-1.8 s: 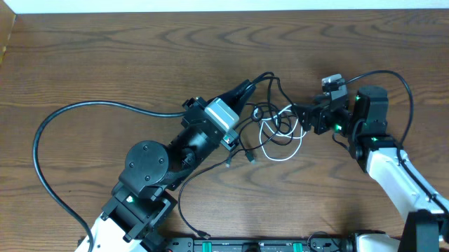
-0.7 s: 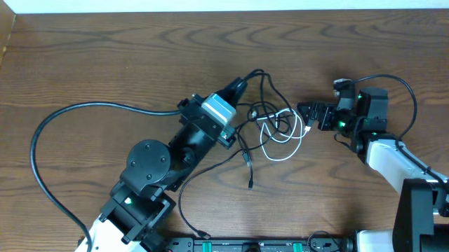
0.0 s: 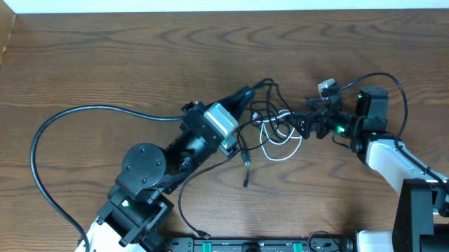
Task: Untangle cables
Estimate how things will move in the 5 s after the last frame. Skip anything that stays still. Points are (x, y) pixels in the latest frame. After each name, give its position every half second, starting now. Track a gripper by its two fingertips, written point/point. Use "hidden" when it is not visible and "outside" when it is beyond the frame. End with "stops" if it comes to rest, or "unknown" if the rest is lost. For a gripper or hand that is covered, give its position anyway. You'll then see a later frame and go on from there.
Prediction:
white cable: (279, 132) (281, 130) (308, 136) (321, 137) (323, 135) (322, 137) stops
thick black cable: (242, 144) (243, 148) (253, 142) (234, 139) (202, 137) (201, 137) (209, 142) (212, 143) (212, 142) stops
thin black cable: (264, 132) (267, 133) (262, 131) (239, 128) (205, 122) (204, 122) (214, 123) (221, 124) (226, 126) (231, 128) (235, 131)
robot's left gripper: (254, 92)/(255, 93) (261, 99)/(262, 101) (232, 95)/(233, 96) (178, 84)/(180, 84) (150, 85)/(152, 85) (163, 84)/(165, 84) (218, 89)/(219, 89) (237, 96)/(238, 97) (243, 100)/(244, 101) (245, 109)/(246, 110) (244, 127)/(245, 128)
robot's right gripper: (287, 117)/(305, 104) (303, 109)/(303, 109) (350, 131)/(350, 131) (365, 140)/(365, 140) (361, 136)/(365, 139) (334, 109)/(357, 124) (311, 105)/(328, 103) (294, 108)/(309, 98) (291, 110)/(304, 99) (291, 110)/(304, 99) (294, 107)/(310, 104)

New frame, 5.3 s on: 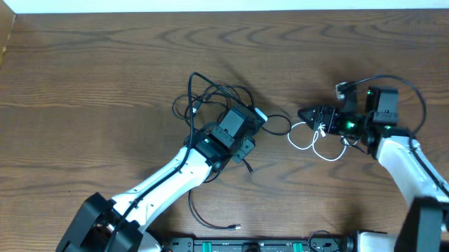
white cable: (322, 139) (322, 139) (323, 139) (323, 139) (324, 140) (326, 141) (349, 132) (377, 121) hidden hidden hidden
robot's left gripper: (243, 134)/(243, 135) (235, 129)/(236, 130) (233, 128)/(234, 129) (232, 130)/(233, 130) (232, 130)/(233, 130) (232, 130)/(233, 130) (232, 130)/(233, 130) (232, 130)/(233, 130) (232, 130)/(233, 131) (236, 129)/(237, 130) (237, 128)/(238, 129)
robot's right gripper: (300, 112)/(322, 117) (325, 115)/(357, 124) (319, 124)/(351, 134) (310, 129)/(340, 137) (312, 129)/(339, 137) (325, 133)/(325, 133) (325, 135)/(325, 135) (383, 106)/(383, 106) outside outside outside

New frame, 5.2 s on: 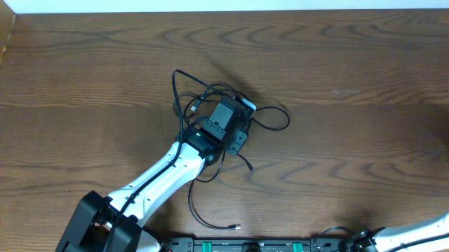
thick black cable: (210, 139) (210, 139) (210, 139) (219, 139) (225, 139) (226, 139) (226, 139) (227, 139) (227, 138) (226, 134) (206, 130)
thin black cable: (237, 131) (237, 131) (238, 130) (243, 128) (248, 127) (248, 130) (251, 136) (253, 142) (253, 142) (254, 144) (250, 146)
robot's left gripper: (237, 128)/(238, 129) (238, 126)/(239, 127) (240, 126)/(241, 127) (265, 129)/(266, 130) (268, 122)/(269, 123) (262, 120)/(270, 130) (258, 125)/(263, 131) (245, 119)/(266, 141) (240, 126)/(245, 131) (243, 92)/(244, 93) (176, 41)/(178, 42)
robot's right gripper: outside outside outside (340, 75)/(362, 88) (279, 94)/(295, 113) (284, 118)/(286, 120) (328, 121)/(329, 123) (321, 111)/(342, 135) (320, 112)/(342, 135) (320, 113)/(342, 135) (311, 96)/(330, 116)

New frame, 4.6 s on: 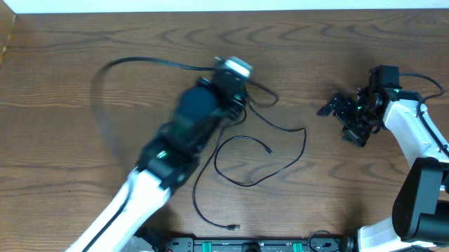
thick black cable: (224, 132) (201, 130) (190, 126) (165, 143) (168, 153) (176, 150) (179, 149) (182, 149) (186, 147) (194, 143) (194, 143)
thin black cable: (255, 144) (249, 146) (246, 146) (231, 142) (234, 145) (238, 146) (240, 146) (241, 146) (262, 131) (358, 71) (441, 99)
robot's left gripper: (240, 66)/(242, 67) (173, 42)/(175, 43) (149, 33)/(152, 34) (32, 55)/(34, 55) (31, 69)/(32, 69) (104, 91)/(105, 91) (133, 107)/(134, 107) (154, 109)/(155, 109) (155, 114)/(157, 114) (156, 118)/(157, 117) (156, 120)/(157, 120)
robot's right gripper: (319, 113)/(342, 135) (309, 89)/(327, 108) (295, 65)/(305, 75) (262, 88)/(282, 95) (266, 112)/(291, 113) (279, 129)/(303, 127) (288, 135)/(311, 132) (294, 143)/(308, 142) (300, 140)/(300, 140) (431, 2)/(431, 2) outside

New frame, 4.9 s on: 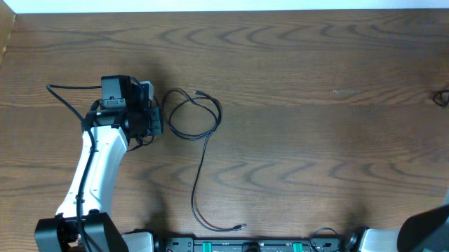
thin black cable: (441, 98) (440, 101) (437, 105) (433, 98) (423, 121) (423, 121) (423, 121) hidden hidden hidden hidden
robot's left gripper: (156, 120)/(157, 119) (156, 120)/(157, 120) (156, 120)/(157, 120) (156, 120)/(157, 120) (156, 120)/(157, 120) (154, 118)/(159, 117) (150, 118)/(164, 117) (150, 118)/(164, 117) (150, 118)/(164, 117) (151, 117)/(163, 116) (170, 102)/(171, 102)
robot's right gripper: outside outside outside outside outside (437, 112)/outside (393, 121)/(419, 145) (383, 127)/(410, 149) (428, 121)/outside outside (430, 85)/outside

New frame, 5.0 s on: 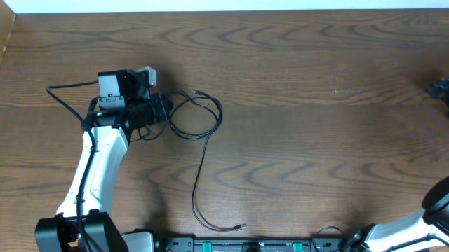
thick black cable: (196, 143) (213, 137) (218, 142) (213, 145) (211, 149) (211, 153) (210, 156) (207, 158) (208, 156) (219, 146) (267, 116)
robot's left gripper: (170, 102)/(171, 102) (222, 70)/(223, 71) (214, 74)/(215, 76) (203, 81)/(204, 81) (191, 87)/(192, 87) (189, 102)/(190, 102) (191, 116)/(192, 116) (188, 117)/(189, 117) (183, 118)/(184, 118) (176, 121)/(193, 119) (174, 109)/(199, 108)
robot's right gripper: (430, 85)/outside (301, 78)/(325, 68) (243, 89)/(259, 65) (238, 106)/(243, 79) (216, 134)/(224, 104) (208, 133)/(223, 111) (202, 135)/(224, 118) (193, 148)/(215, 132) (194, 138)/(204, 134) (202, 134)/(202, 134) (266, 94)/(266, 94)

